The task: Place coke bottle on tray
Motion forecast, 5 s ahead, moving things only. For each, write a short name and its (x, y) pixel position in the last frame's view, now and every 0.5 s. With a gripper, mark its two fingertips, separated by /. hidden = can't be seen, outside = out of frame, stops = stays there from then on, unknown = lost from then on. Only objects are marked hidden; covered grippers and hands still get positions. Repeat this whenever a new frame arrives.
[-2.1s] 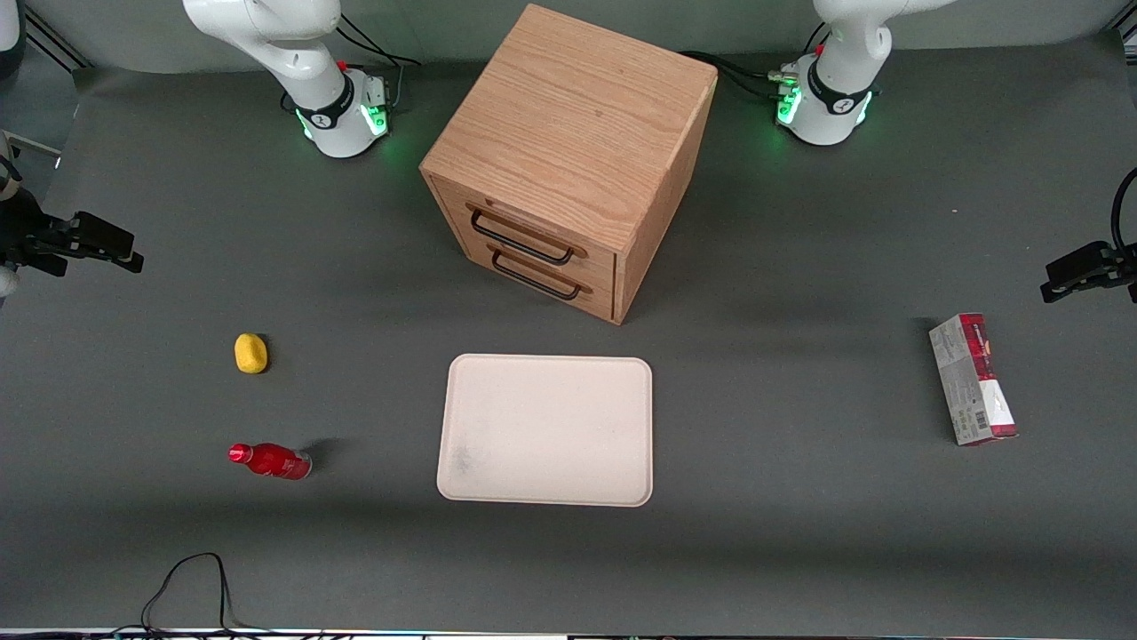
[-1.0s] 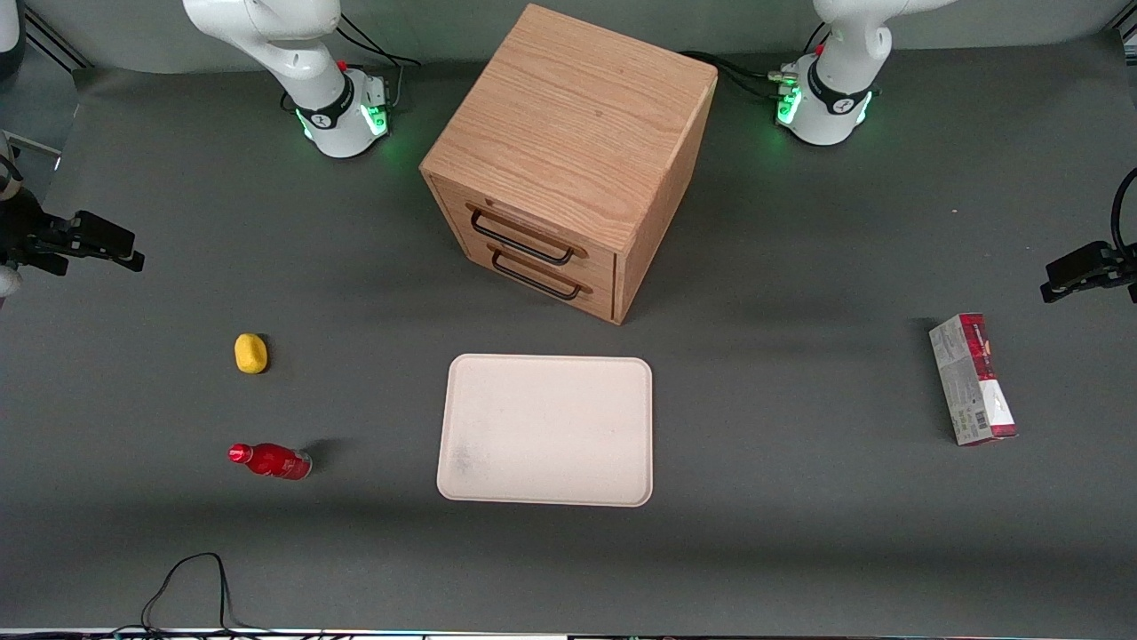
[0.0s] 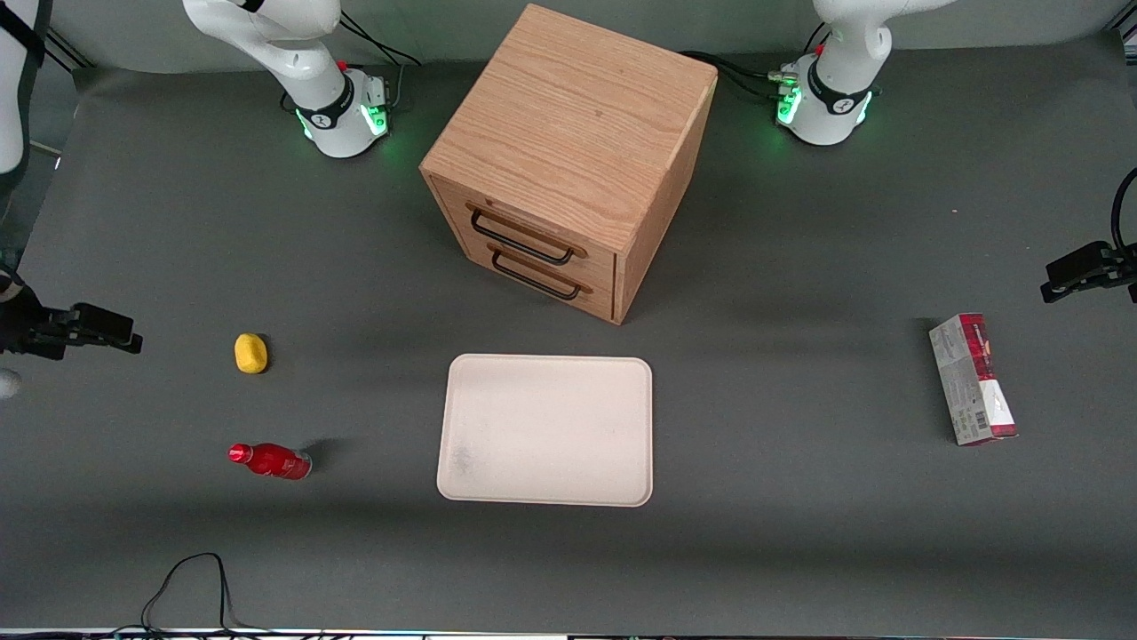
red coke bottle: (274, 460) (274, 460) (274, 460) (274, 460) (274, 460) (274, 460) (274, 460) (241, 426) (204, 388) (191, 353) (322, 346)
gripper: (67, 352)/(137, 346) (72, 378)/(143, 372) (119, 422)/(183, 415) (188, 451)/(245, 443) (215, 466)/(268, 460) (224, 461)/(276, 455) (244, 460)/(262, 458) (214, 455)/(234, 453) (135, 379)/(159, 376) (136, 343)/(162, 337) (296, 332)/(322, 324)

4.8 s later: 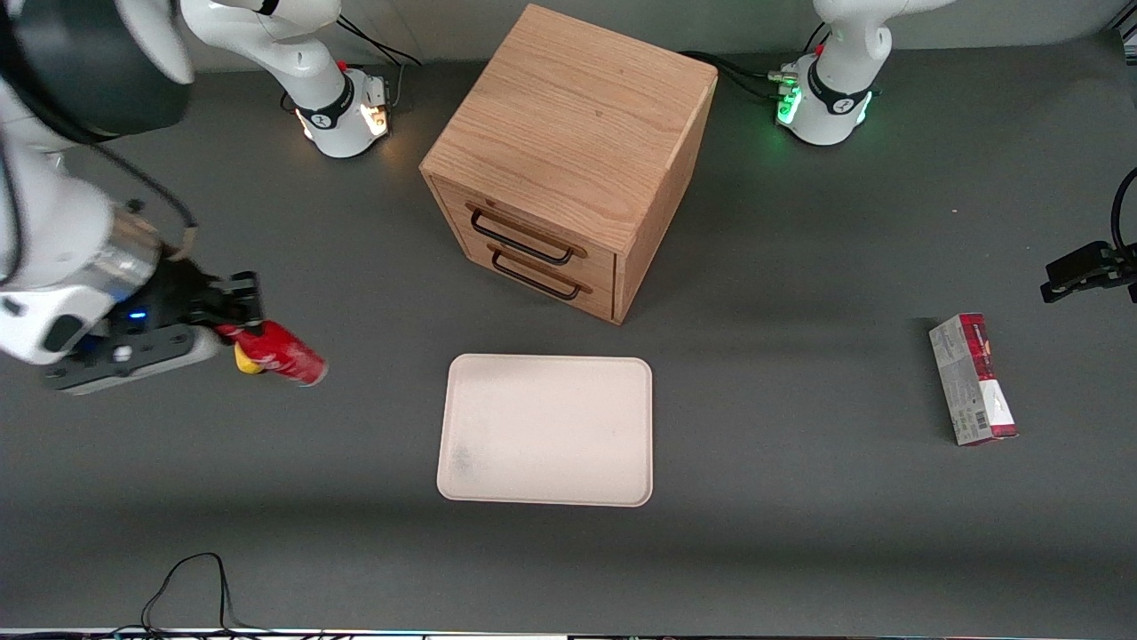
red coke bottle: (277, 350) (381, 341) (414, 390) (444, 425) (457, 436) stops
gripper: (229, 337)/(255, 330) (345, 326)/(370, 318) (382, 380)/(405, 373) (420, 422)/(440, 415) (436, 436)/(455, 430) (422, 442)/(467, 429) (395, 420)/(453, 404) (322, 323)/(391, 305) (225, 300)/(301, 289) (103, 279)/(173, 283) (87, 273)/(153, 276)

